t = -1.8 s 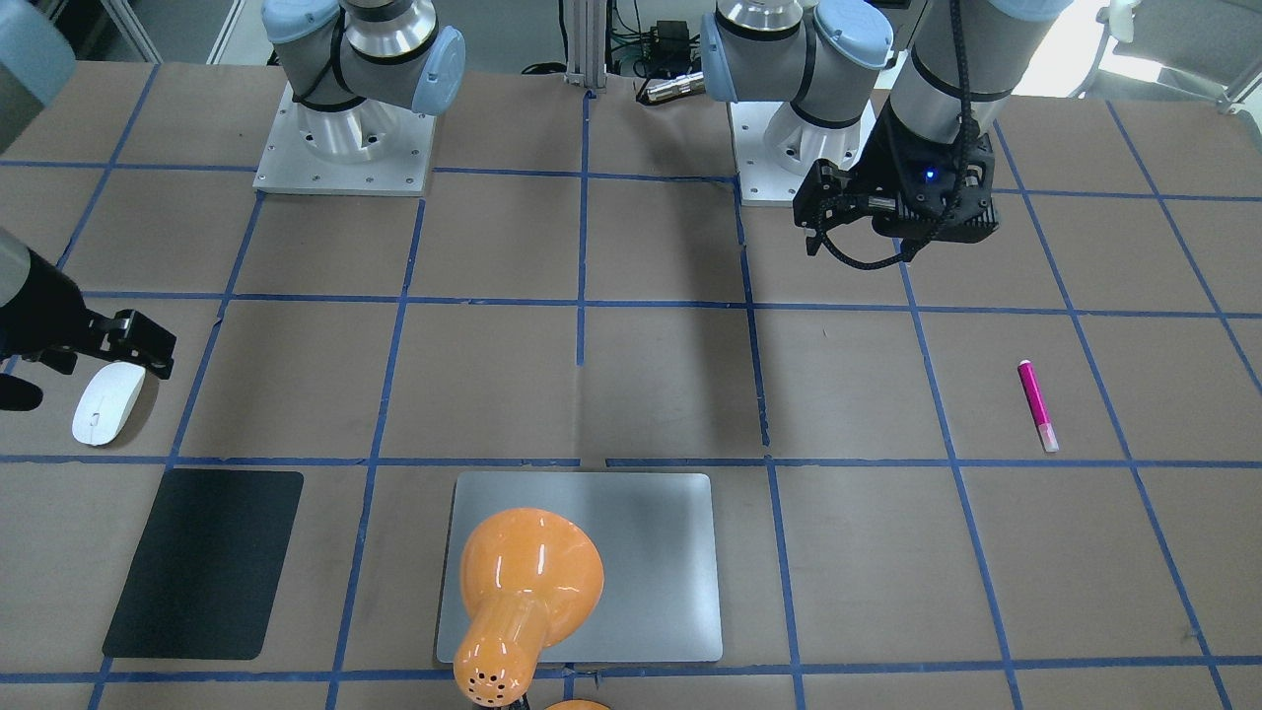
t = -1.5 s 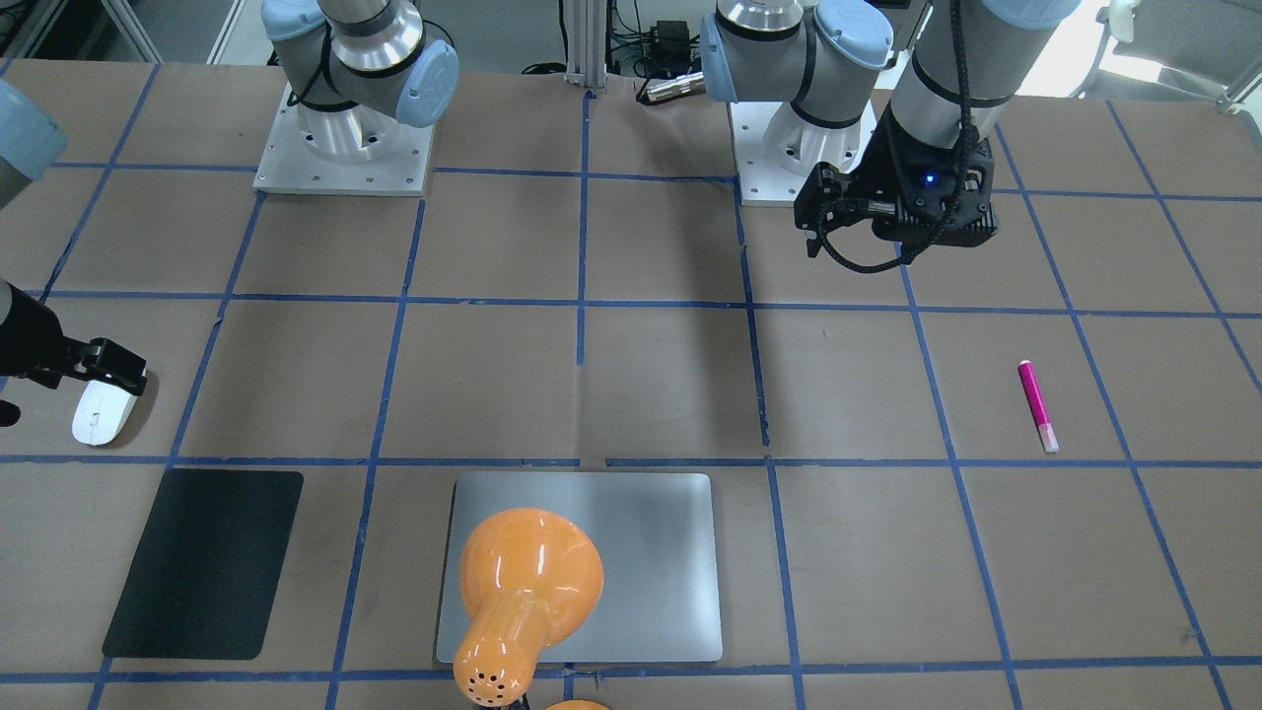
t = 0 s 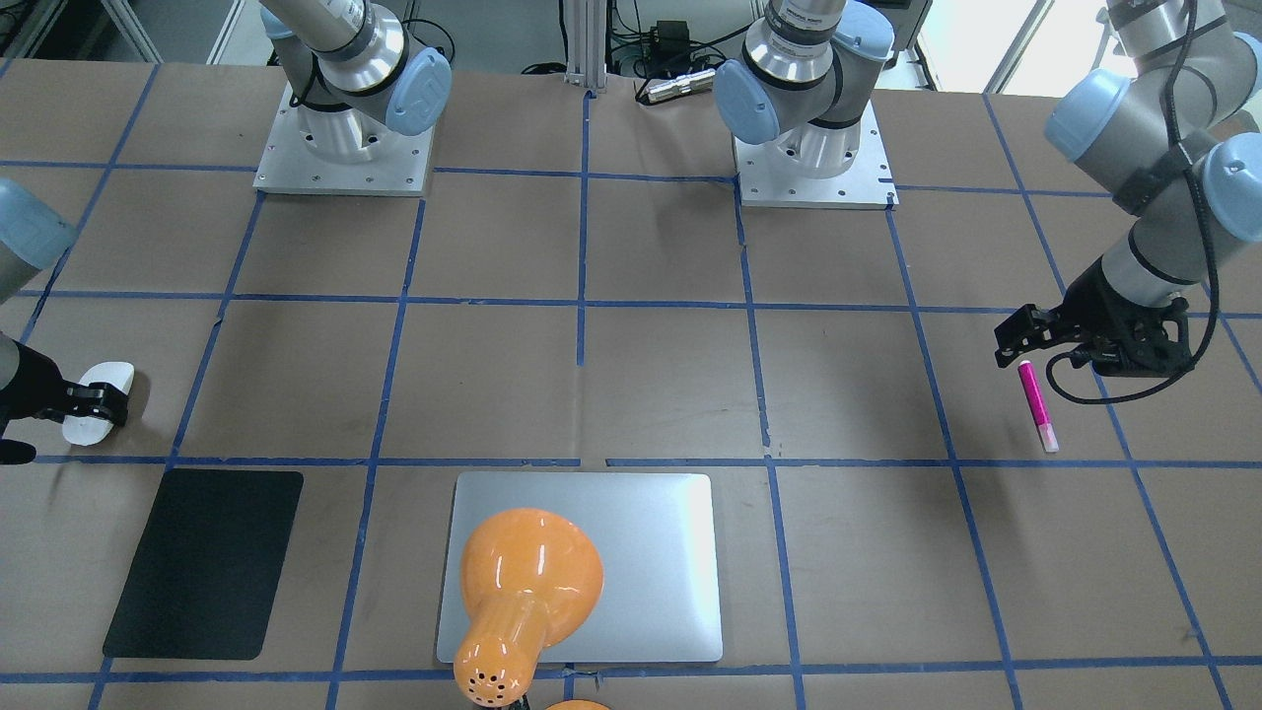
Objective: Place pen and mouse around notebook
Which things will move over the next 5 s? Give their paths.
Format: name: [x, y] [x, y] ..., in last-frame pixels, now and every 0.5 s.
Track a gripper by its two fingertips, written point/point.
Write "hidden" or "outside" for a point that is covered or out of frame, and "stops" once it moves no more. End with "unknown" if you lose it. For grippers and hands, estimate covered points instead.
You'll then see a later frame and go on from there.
white computer mouse: [99, 402] [121, 449] [145, 487] [171, 509] [196, 530] [213, 544] stops
pink marker pen: [1037, 404] [1037, 404] [1037, 404] [1037, 404] [1037, 404] [1048, 404] [1077, 403] [1107, 402] [1013, 412] [903, 423] [785, 420]
robot's left gripper: [1067, 363]/[999, 362] [1073, 383]/[1008, 379] [1078, 400]/[1014, 394] [1067, 408]/[1017, 402] [1052, 409]/[1021, 405] [1045, 407]/[1029, 405] [1076, 399]/[1064, 399] [1114, 402]/[1101, 404] [1022, 422]/[1010, 427] [882, 426]/[872, 434] [789, 419]/[781, 429]
robot's right gripper: [121, 418]/[70, 418] [93, 441]/[36, 443] [204, 527]/[151, 530] [244, 555]/[194, 556] [245, 554]/[165, 554] [277, 441]/[178, 446] [366, 253]/[262, 262] [371, 265]/[270, 270] [344, 281]/[243, 283] stops

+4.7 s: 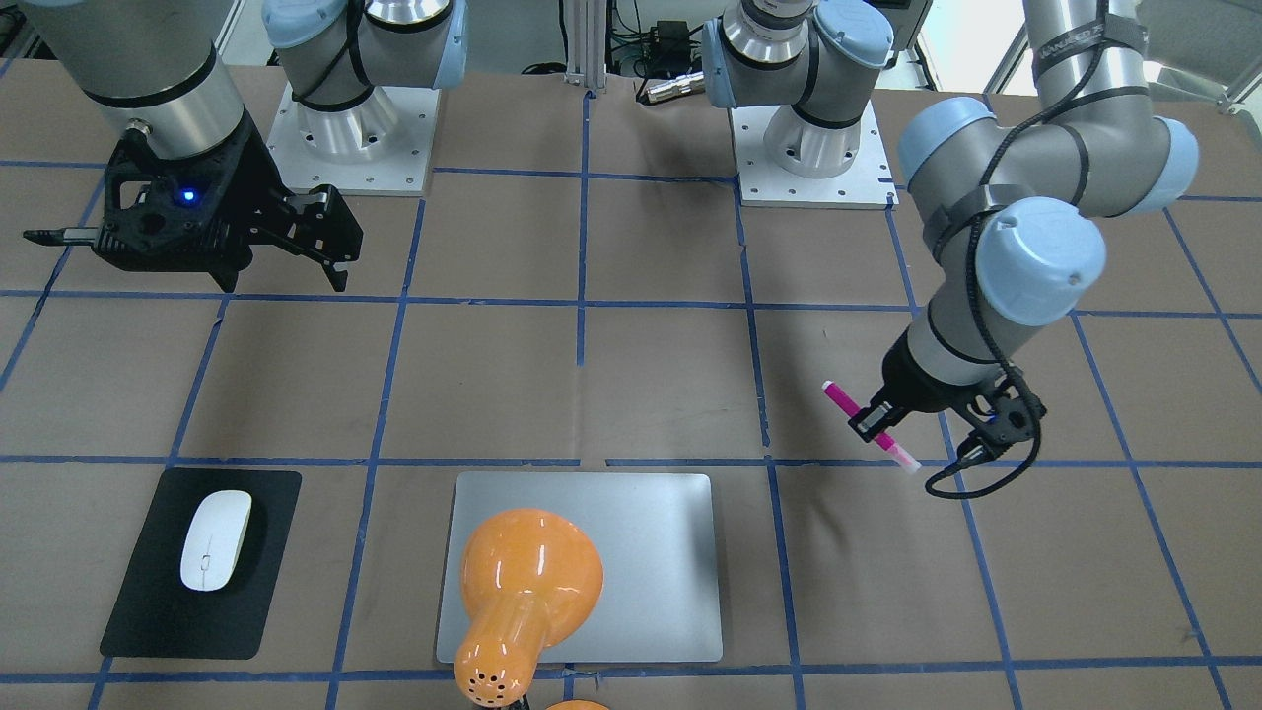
pink marker pen: [870, 426] [758, 416] [672, 404] [620, 400] [597, 402] [586, 407] [578, 411] stops
robot's left gripper: [845, 424]/[837, 433] [767, 417]/[760, 426] [678, 403]/[672, 413] [622, 397]/[617, 408] [598, 399]/[594, 410] [585, 405]/[581, 416] [583, 408]/[580, 419] [581, 407]/[579, 419] [598, 388]/[581, 440] [660, 384]/[620, 438] [756, 381]/[690, 412]

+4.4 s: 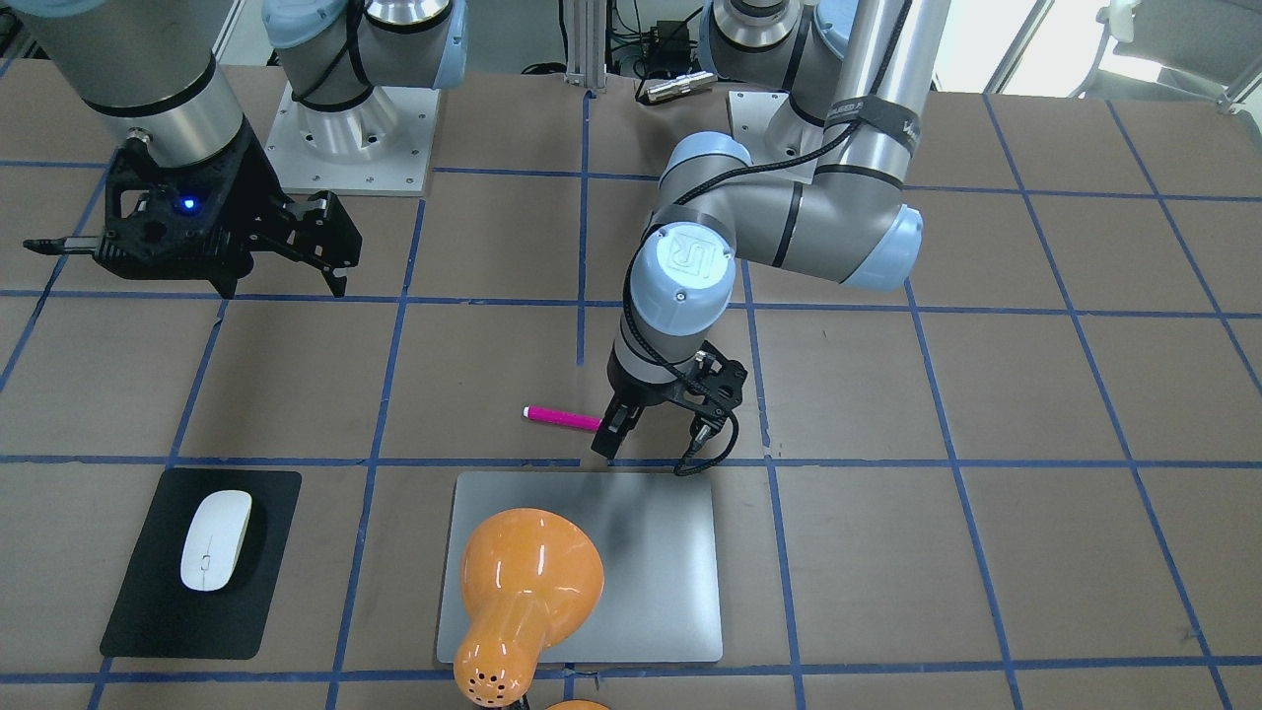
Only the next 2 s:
robot's left gripper: [642, 385]/[609, 444] [726, 383]/[666, 421] [865, 360]/[787, 374] [913, 322]/[827, 326] [914, 300]/[828, 299]

